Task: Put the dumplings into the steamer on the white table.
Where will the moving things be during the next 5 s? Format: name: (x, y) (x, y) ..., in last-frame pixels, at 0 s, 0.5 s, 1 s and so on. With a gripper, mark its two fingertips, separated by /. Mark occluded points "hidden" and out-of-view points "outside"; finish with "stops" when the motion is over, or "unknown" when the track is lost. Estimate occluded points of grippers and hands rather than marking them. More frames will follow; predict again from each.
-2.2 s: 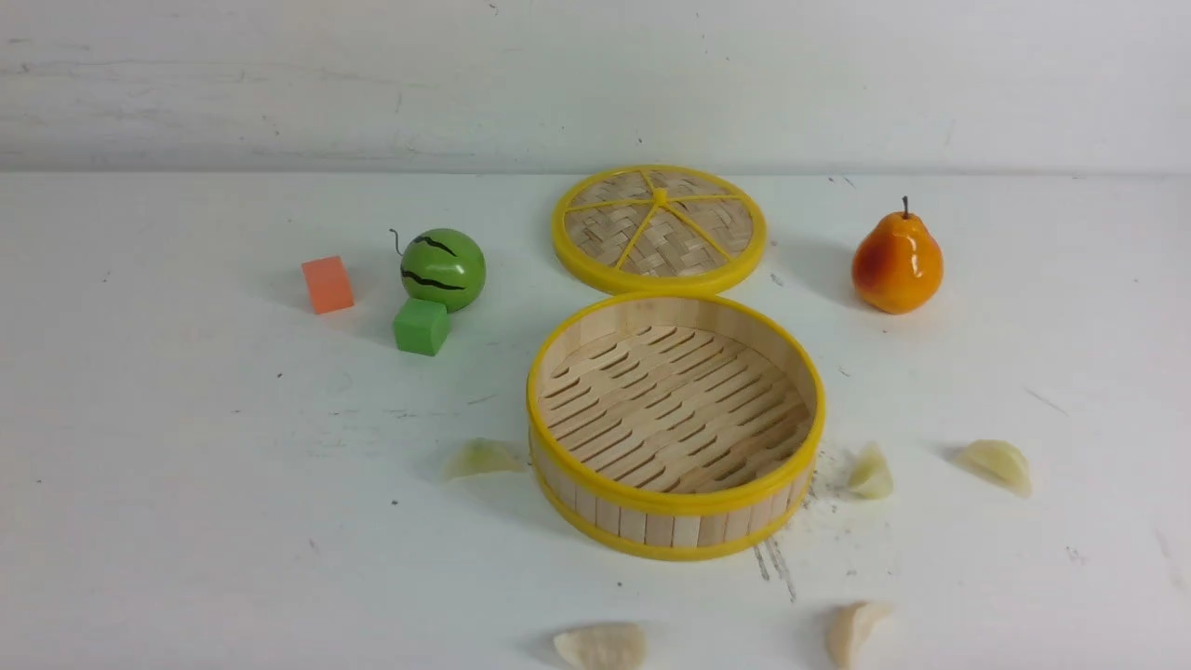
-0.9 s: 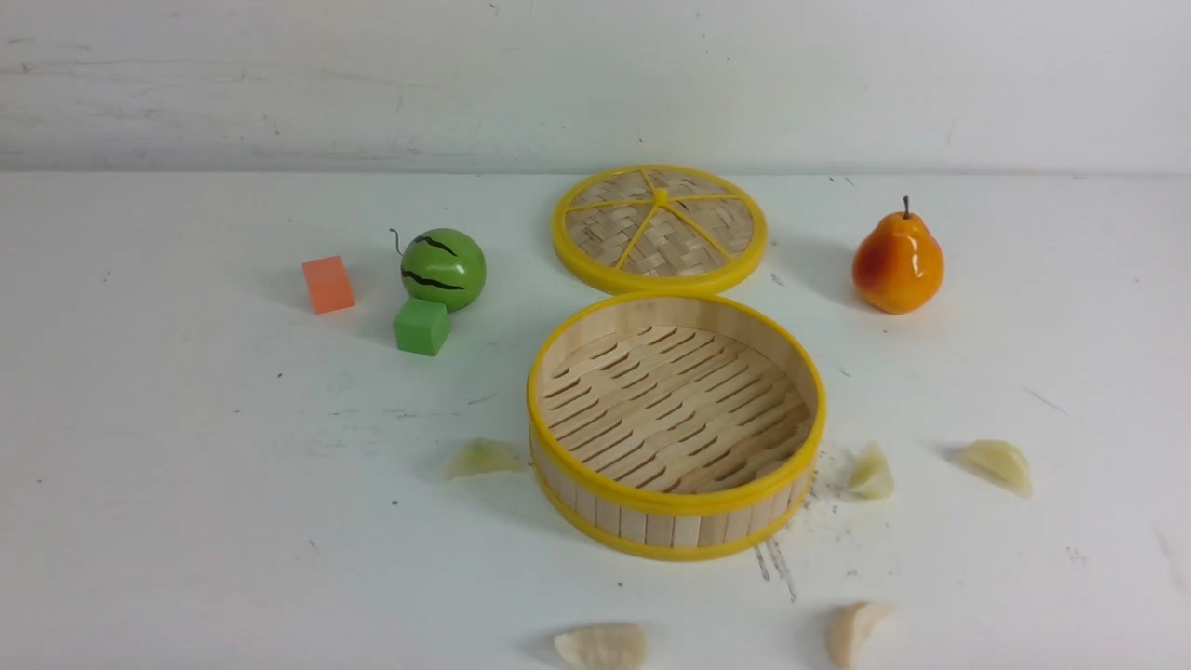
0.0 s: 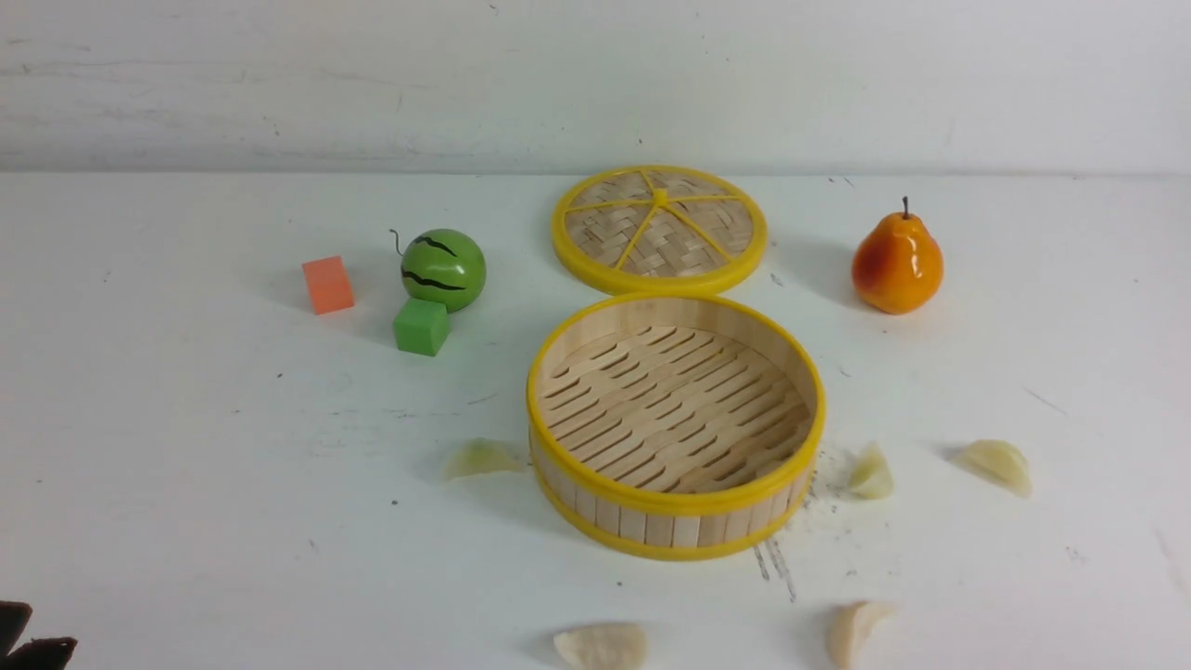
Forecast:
pale green dumpling: (484, 458) (484, 458) (484, 458) (484, 458) (481, 461) hidden hidden (742, 380) stops
white dumpling: (601, 646) (601, 646) (601, 646) (601, 646) (601, 646) (601, 646) (601, 646) (601, 646) (601, 646) (608, 627) (621, 595)
robot's left gripper: (41, 652)/(8, 615) (91, 555)/(91, 555) (236, 493)/(242, 494) (410, 400)/(485, 440) (465, 447)/(504, 483) (479, 390)/(502, 401) (740, 337)/(767, 340) (709, 375)/(778, 384) (674, 241)/(759, 265) (556, 585)/(578, 656) (610, 645)/outside
robot's right gripper: outside outside (978, 534)/(978, 534) (975, 542)/(977, 541) (975, 546)/(977, 543) (974, 538)/(977, 535) (1073, 556)/(1078, 549) (1120, 556)/(1126, 548) (1123, 562)/(1131, 551) stops

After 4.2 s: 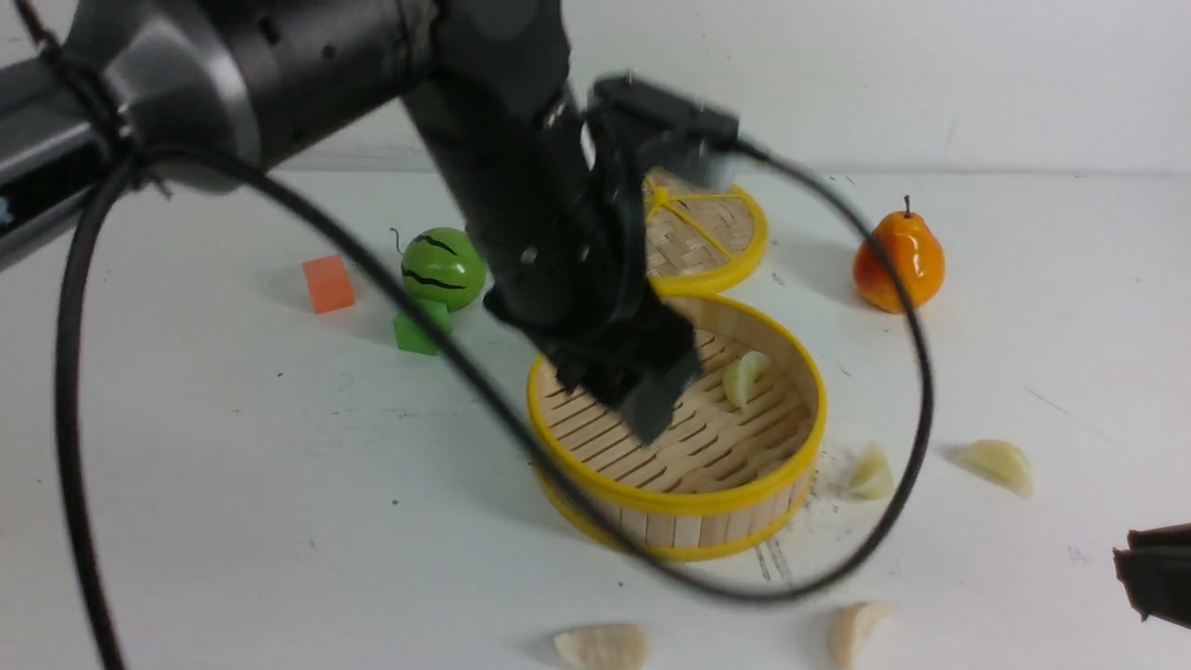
white dumpling: (601, 646) (613, 614) (625, 583) (700, 383) (616, 385) (622, 376) stops
white dumpling: (856, 631) (856, 631) (856, 631) (856, 631) (856, 631) (856, 631) (856, 631) (865, 653) (722, 380) (649, 450) (647, 453)
robot's left gripper: (594, 368)/(660, 419) (587, 596)/(608, 659) (607, 662)/outside (682, 383)/(715, 396) (613, 395)/(644, 394) (591, 244)/(650, 246) (435, 115)/(435, 115) (181, 439)/(181, 439) outside outside outside
robot's right gripper: (1123, 574)/(1132, 561) (1122, 560)/(1133, 546) (1122, 568)/(1133, 553) (1121, 564)/(1134, 546) (1122, 585)/(1135, 566) (1001, 627)/(1016, 614) (826, 637)/(902, 616) (825, 645)/(854, 639) (679, 368)/(708, 359) (614, 446)/(660, 434) (796, 419)/(877, 392)

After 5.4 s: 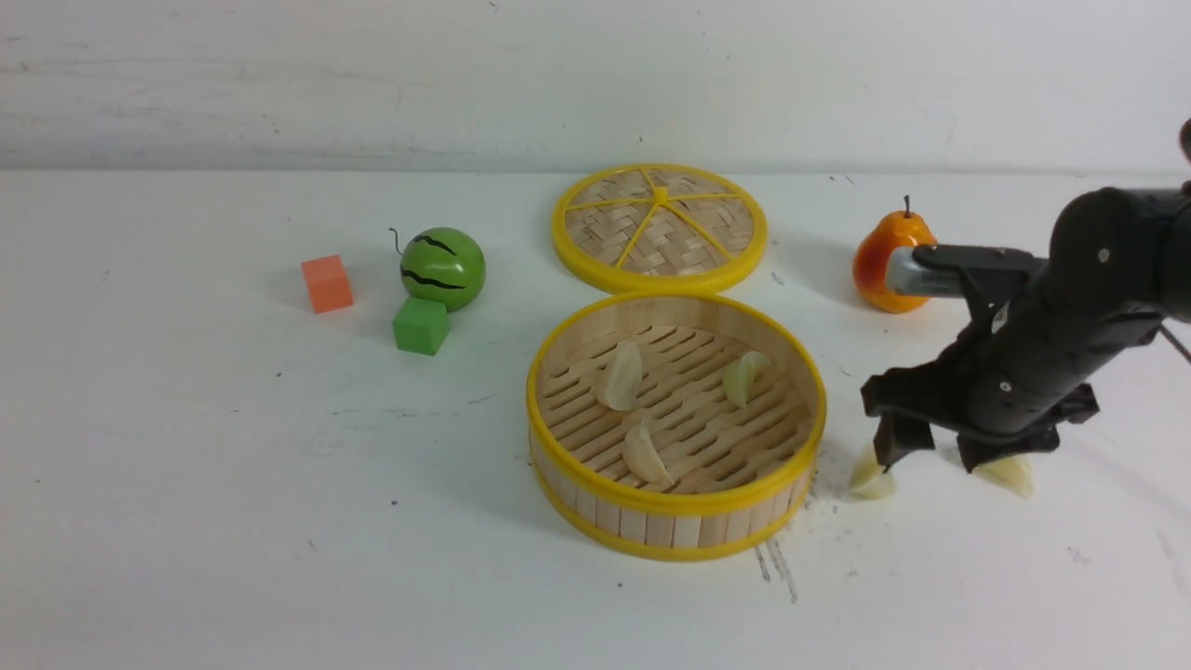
pale green dumpling: (869, 475) (886, 495) (786, 472) (705, 450) (702, 434) stops
yellow-green dumpling: (997, 465) (997, 465) (997, 465) (997, 465) (997, 466) (990, 464) (973, 439) (736, 389) (674, 372) stops
robot's right gripper: (881, 451)/(958, 453) (861, 484)/(900, 487) (744, 338)/(770, 332) (666, 422)/(717, 410) (923, 409)/(997, 394) (942, 474)/(995, 452) (972, 482)/(1001, 469) (666, 347)/(695, 335) (660, 338)/(716, 325) (779, 201)/(779, 201) (1045, 345)/(1047, 345)

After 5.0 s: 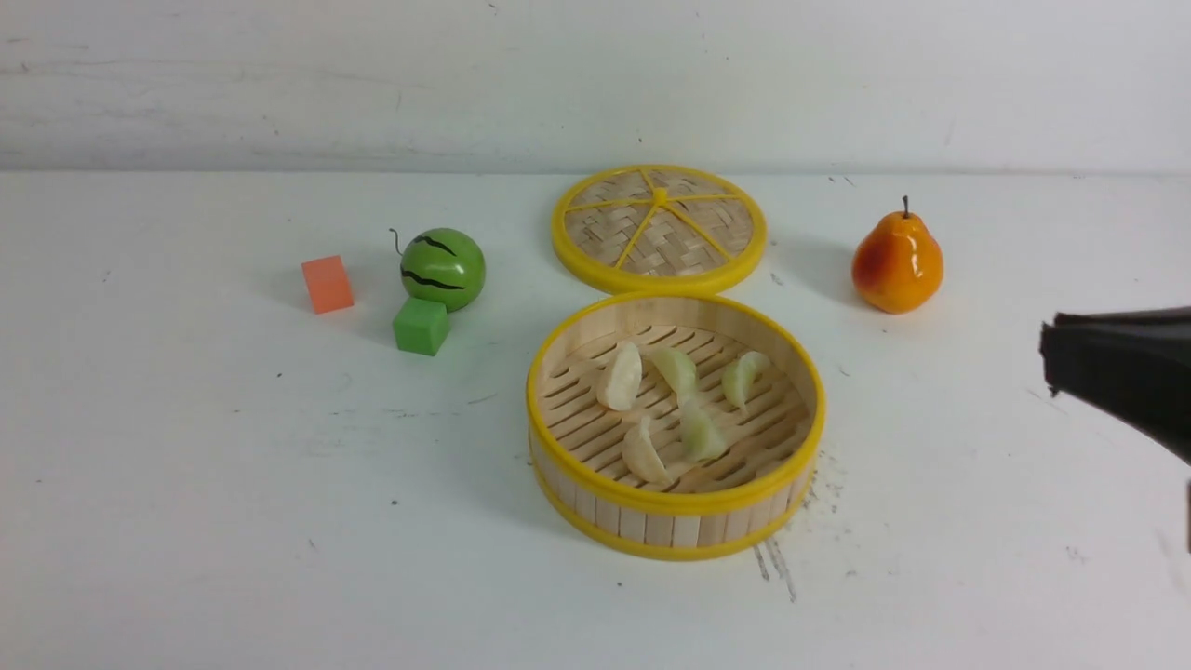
robot's right gripper: (1045, 345)/(1047, 345) (1131, 385)/(1131, 385) outside outside outside stops

